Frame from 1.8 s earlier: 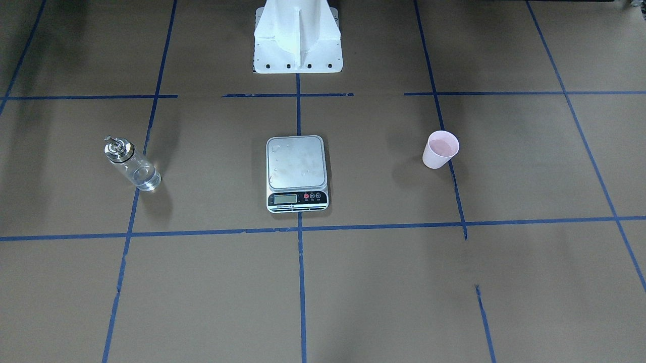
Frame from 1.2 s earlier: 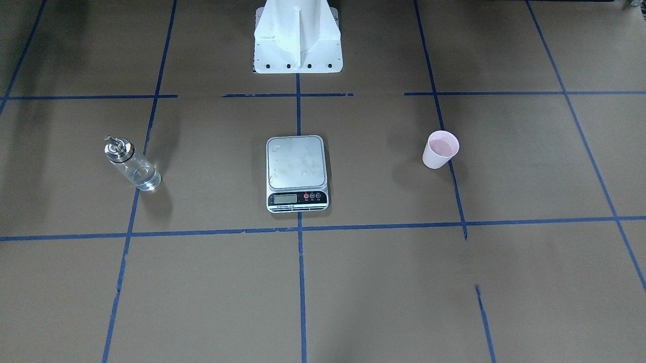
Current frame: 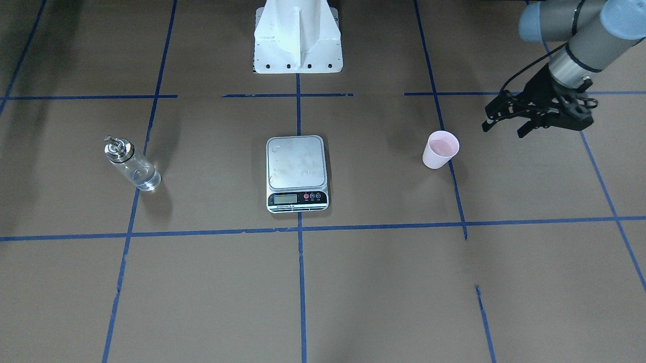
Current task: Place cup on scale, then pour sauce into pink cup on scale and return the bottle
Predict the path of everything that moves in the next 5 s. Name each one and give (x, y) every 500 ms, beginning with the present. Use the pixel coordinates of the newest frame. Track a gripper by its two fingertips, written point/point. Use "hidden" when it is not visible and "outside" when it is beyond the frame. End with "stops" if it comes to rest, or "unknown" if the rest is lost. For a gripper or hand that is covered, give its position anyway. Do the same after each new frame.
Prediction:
pink cup: (440, 149) (440, 149) (440, 149) (440, 149) (394, 140) (348, 132) (326, 141) (303, 151) (294, 156) stops
robot's left gripper: (513, 137)/(481, 131) (482, 143)/(450, 140) (470, 151)/(441, 148) (455, 150)/(446, 149) (437, 144)/(436, 144) (359, 131)/(358, 131) (317, 142)/(316, 142) (308, 149)/(306, 149) (307, 153)/(306, 153) (318, 146)/(300, 147) (335, 141)/(315, 141)
robot's right gripper: outside outside outside outside outside outside outside outside outside outside (43, 133)/(12, 154)

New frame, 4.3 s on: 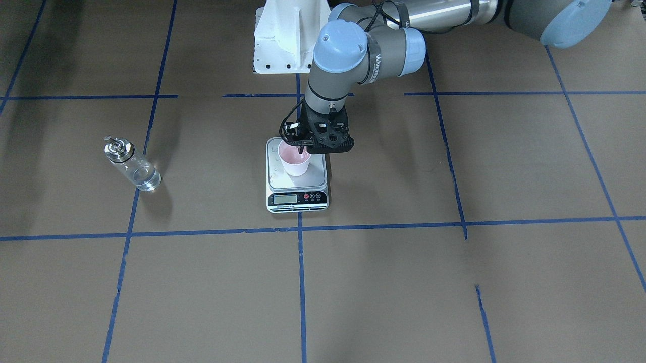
robot's left gripper: (312, 152)/(300, 152) (327, 139)/(307, 140) (346, 147)/(327, 147) (369, 161)/(349, 161) (393, 169)/(373, 169) (401, 168)/(381, 168) (403, 169)/(382, 169) stops
robot's right gripper: outside (11, 140)/outside (77, 124)/(47, 145) (137, 110)/(107, 127) (144, 123)/(113, 133) (158, 139)/(122, 145) (167, 151)/(129, 153) (162, 162)/(124, 162) (155, 168)/(117, 166) (154, 170)/(117, 168) (155, 174)/(118, 172)

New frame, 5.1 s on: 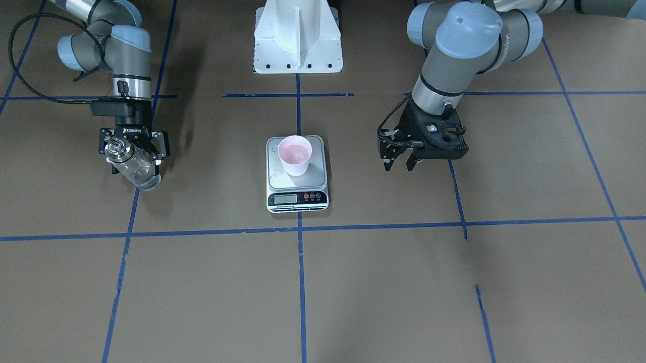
clear glass bottle with metal spout: (133, 164) (129, 165) (127, 166) (149, 160) (172, 155) (198, 151) (224, 147) stops
robot's left gripper: (407, 170)/(386, 170) (407, 167)/(386, 167) (408, 166)/(386, 167) (407, 166)/(386, 166) (407, 163)/(386, 163) (411, 164)/(390, 164) (426, 160)/(405, 158) (455, 160)/(432, 156) (463, 161)/(439, 157) stops
robot's right gripper: (155, 175)/(118, 174) (152, 180)/(117, 180) (143, 183)/(116, 182) (159, 178)/(130, 178) (193, 174)/(163, 173) (222, 171)/(194, 168) (233, 165)/(209, 162) (231, 161)/(213, 158) (223, 159)/(210, 156) (217, 161)/(208, 157) (214, 160)/(209, 156)

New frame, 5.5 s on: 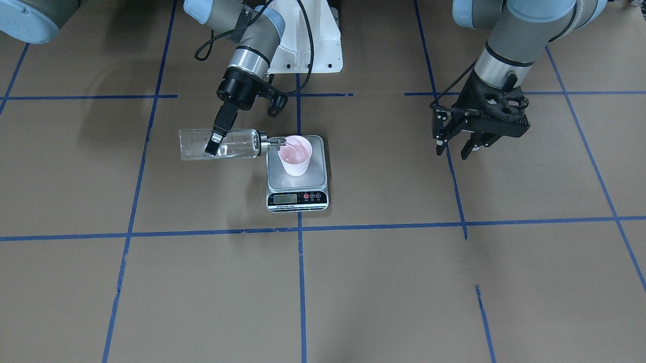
clear glass bottle with metal spout: (225, 144) (223, 144) (221, 143) (219, 139) (218, 137) (216, 138) (207, 138) (198, 138) (189, 138) (169, 145) (149, 152)
robot's right gripper: (209, 158)/(210, 155) (206, 158)/(213, 155) (203, 156)/(212, 154) (202, 152)/(211, 150) (201, 151)/(204, 147) (209, 156)/(197, 150) (223, 156)/(201, 149) (229, 156)/(200, 153) (189, 162)/(162, 161) (169, 167)/(143, 165) (158, 173)/(133, 170)

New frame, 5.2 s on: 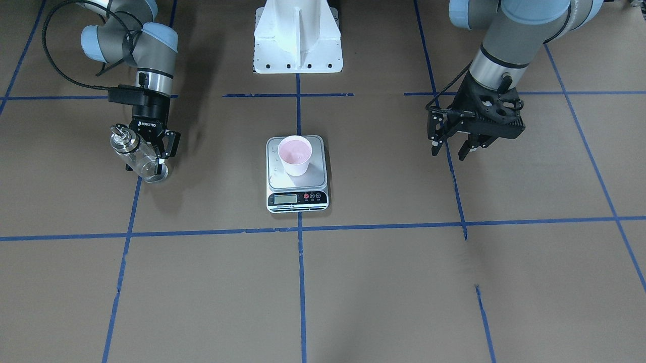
robot's left gripper: (459, 159)/(434, 155) (459, 159)/(434, 155) (460, 160)/(434, 156) (460, 160)/(435, 156) (460, 160)/(435, 156) (462, 161)/(436, 156) (467, 163)/(442, 158) (474, 165)/(449, 160) (533, 187)/(505, 181) outside/(623, 208) outside
robot's right gripper: (156, 175)/(131, 172) (154, 177)/(130, 173) (161, 175)/(127, 170) (168, 168)/(133, 163) (168, 148)/(132, 146) (157, 131)/(121, 129) (135, 121)/(97, 123) (102, 130)/(62, 133) (49, 147)/(6, 156) outside outside

